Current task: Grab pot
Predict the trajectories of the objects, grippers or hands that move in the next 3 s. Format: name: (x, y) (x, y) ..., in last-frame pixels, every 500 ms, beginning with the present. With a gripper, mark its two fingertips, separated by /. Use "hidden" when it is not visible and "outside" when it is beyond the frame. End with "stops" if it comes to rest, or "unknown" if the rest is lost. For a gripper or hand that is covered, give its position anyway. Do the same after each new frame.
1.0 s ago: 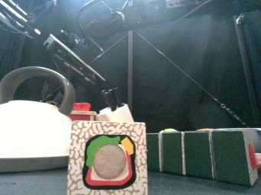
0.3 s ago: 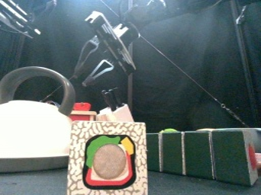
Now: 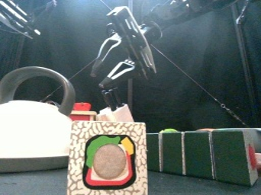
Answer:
robot's left gripper: (51, 3)/outside (51, 4)/outside (54, 13)/outside (56, 17)/outside (57, 20)/outside stops
robot's right gripper: (104, 64)/(118, 84) (143, 69)/(157, 89) (175, 63)/(191, 77) (254, 57)/outside outside outside outside

